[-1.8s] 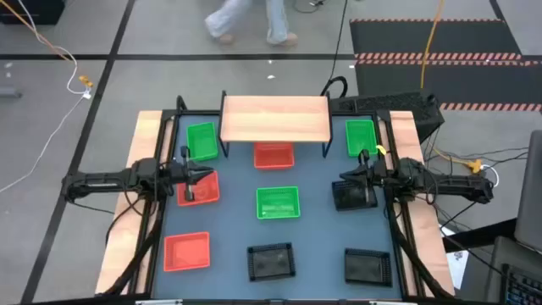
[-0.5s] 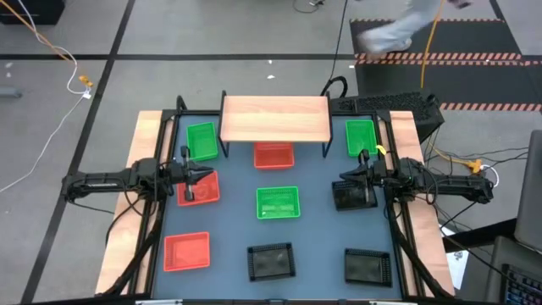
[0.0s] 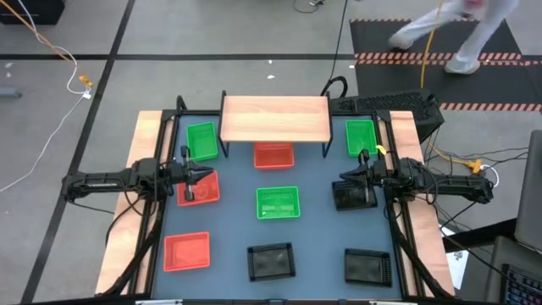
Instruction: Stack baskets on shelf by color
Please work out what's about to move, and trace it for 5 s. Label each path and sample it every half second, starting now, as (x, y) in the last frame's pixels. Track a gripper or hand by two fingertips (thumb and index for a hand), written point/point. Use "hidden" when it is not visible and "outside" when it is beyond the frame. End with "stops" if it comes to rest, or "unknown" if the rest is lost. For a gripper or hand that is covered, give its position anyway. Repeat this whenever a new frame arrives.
green plastic basket: (362, 138) (362, 138) (362, 138) (362, 138) (362, 138) (362, 138) (362, 138) (362, 138) (365, 136) (372, 113) (355, 88)
human hand on the left: outside outside outside outside outside outside (11, 180)/(7, 190) (138, 91)/(135, 101) (239, 35)/(235, 43) (276, 31)/(269, 36) outside
robot's left gripper: (213, 170)/(213, 172) (213, 170)/(213, 172) (212, 166)/(212, 168) (206, 159)/(206, 161) (207, 160)/(207, 161) (214, 165)/(214, 167) (217, 168)/(217, 170) (217, 170)/(217, 171) (217, 169)/(217, 171) (215, 161)/(215, 162) (210, 149)/(211, 151)
robot's right gripper: (338, 178)/(338, 178) (341, 173)/(341, 173) (350, 141)/(350, 141) (350, 133)/(355, 130) (359, 122)/(366, 118) (362, 147)/(364, 140) (356, 156)/(357, 149) (358, 158)/(359, 152) (359, 159)/(359, 156) (367, 133)/(367, 133) (338, 100)/(338, 100)

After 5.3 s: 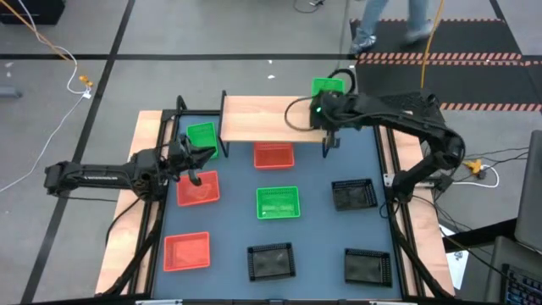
green plastic basket: (327, 98) (315, 108) (316, 113) stops
robot's left gripper: (216, 149)/(217, 151) (221, 155)/(221, 156) (220, 152)/(221, 153) (220, 151)/(220, 153) (223, 163)/(223, 165) (229, 174)/(229, 175) (230, 173)/(230, 175) (230, 172)/(230, 174) (229, 173)/(230, 175) (234, 173)/(235, 178) (235, 173)/(236, 178)
robot's right gripper: (323, 121)/(323, 121) (310, 129)/(310, 129) (311, 135)/(312, 132) (308, 134)/(310, 125) (315, 170)/(316, 161) (316, 192)/(315, 184) (315, 201)/(313, 193) (315, 201)/(313, 193) (315, 201)/(313, 193) (307, 202)/(304, 195) (300, 204)/(295, 200)

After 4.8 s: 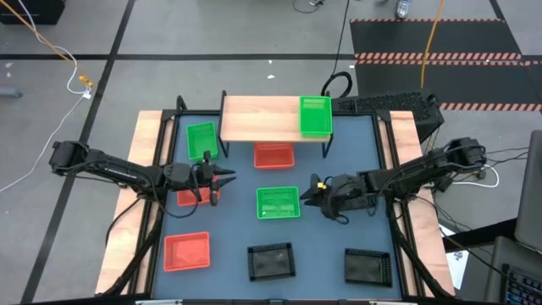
green plastic basket: (278, 202) (280, 201) (280, 198) (270, 196) stops
human hand on the left: outside outside outside outside outside outside outside outside (248, 64)/(245, 72) (257, 39)/(257, 47) (267, 14)/(268, 21)
human hand on the right: outside outside outside outside outside outside outside outside (312, 63)/(314, 70) (311, 39)/(311, 45) (310, 14)/(307, 20)
robot's right gripper: (303, 203)/(299, 199) (297, 210)/(292, 206) (296, 210)/(292, 207) (300, 214)/(297, 212) (297, 211)/(293, 205) (297, 211)/(291, 203) (294, 213)/(287, 206) (292, 213)/(289, 210) (294, 209)/(294, 209) (292, 203)/(291, 200) (289, 214)/(282, 205)

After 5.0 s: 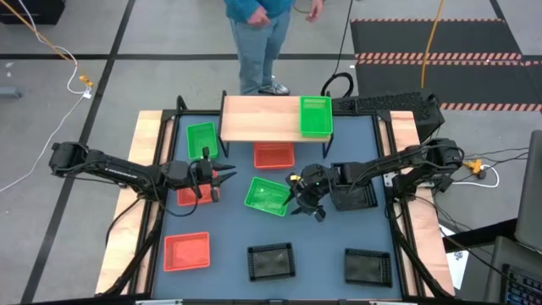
green plastic basket: (268, 197) (268, 197) (267, 197) (267, 197) (267, 197) (267, 197) (267, 197) (267, 197) (272, 191) (278, 184) (301, 113)
human hand on the left: (267, 14)/(268, 21) (264, 10)/(278, 23) outside (231, 11)/(240, 7) (249, 10)/(259, 13) (268, 23)/(276, 30) (243, 18)/(243, 29) (218, 4)/(215, 12) outside outside outside
human hand on the right: (310, 14)/(307, 20) (269, 7)/(274, 15) (245, 26)/(232, 37) (252, 49)/(237, 53) (266, 57)/(253, 56) (271, 38)/(260, 49) (241, 14)/(238, 32) outside outside outside outside
robot's left gripper: (235, 168)/(236, 173) (235, 167)/(236, 172) (235, 167)/(236, 172) (235, 167)/(236, 172) (235, 167)/(236, 172) (235, 167)/(236, 171) (234, 165)/(236, 169) (234, 164)/(236, 169) (234, 165)/(235, 169) (233, 144)/(236, 149) (232, 135)/(234, 140)
robot's right gripper: (289, 214)/(282, 205) (284, 214)/(278, 207) (283, 213)/(280, 210) (284, 211)/(283, 211) (288, 212)/(288, 212) (282, 203)/(281, 202) (283, 209)/(276, 199) (284, 209)/(278, 202) (284, 208)/(284, 207) (288, 202)/(288, 202) (298, 136)/(298, 136)

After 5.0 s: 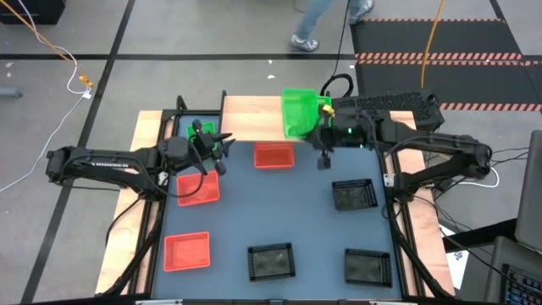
green plastic basket: (301, 113) (312, 116) stops
robot's left gripper: (232, 135)/(234, 140) (231, 137)/(234, 141) (231, 137)/(234, 141) (223, 133)/(226, 137) (219, 132)/(222, 136) (214, 141)/(217, 144) (208, 135)/(211, 139) (209, 145)/(213, 149) (218, 140)/(221, 144) (221, 129)/(224, 132) (218, 139)/(221, 142)
robot's right gripper: (298, 136)/(298, 136) (312, 127)/(312, 127) (312, 135)/(312, 130) (309, 136)/(310, 126) (304, 145)/(303, 135) (290, 127)/(293, 118) (256, 134)/(257, 125) (283, 168)/(282, 158) (291, 170)/(292, 160) (302, 172)/(304, 163) (285, 178)/(285, 169)

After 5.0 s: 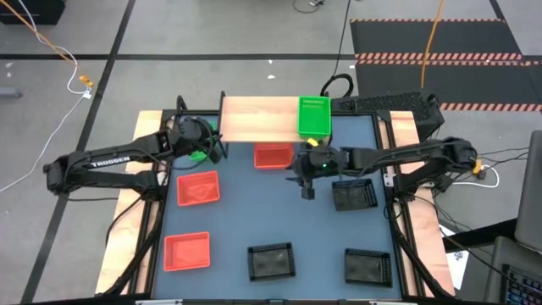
green plastic basket: (202, 141) (202, 141) (202, 141) (202, 141) (201, 141) (197, 134) (196, 123) (225, 122) (263, 127) (270, 130) (273, 127)
robot's left gripper: (218, 139)/(221, 142) (219, 142)/(222, 147) (214, 142)/(216, 146) (199, 145)/(206, 153) (200, 149)/(207, 158) (201, 151)/(201, 151) (205, 148)/(205, 148) (228, 140)/(228, 140) (267, 154)/(267, 154) (273, 152)/(273, 153) (275, 151)/(275, 151)
robot's right gripper: (285, 178)/(285, 169) (287, 182)/(287, 173) (290, 177)/(289, 168) (293, 175)/(293, 166) (296, 174)/(296, 166) (298, 173)/(298, 164) (300, 174)/(299, 164) (296, 161)/(296, 150) (283, 163)/(282, 152) (281, 151)/(280, 142) (283, 150)/(283, 149)

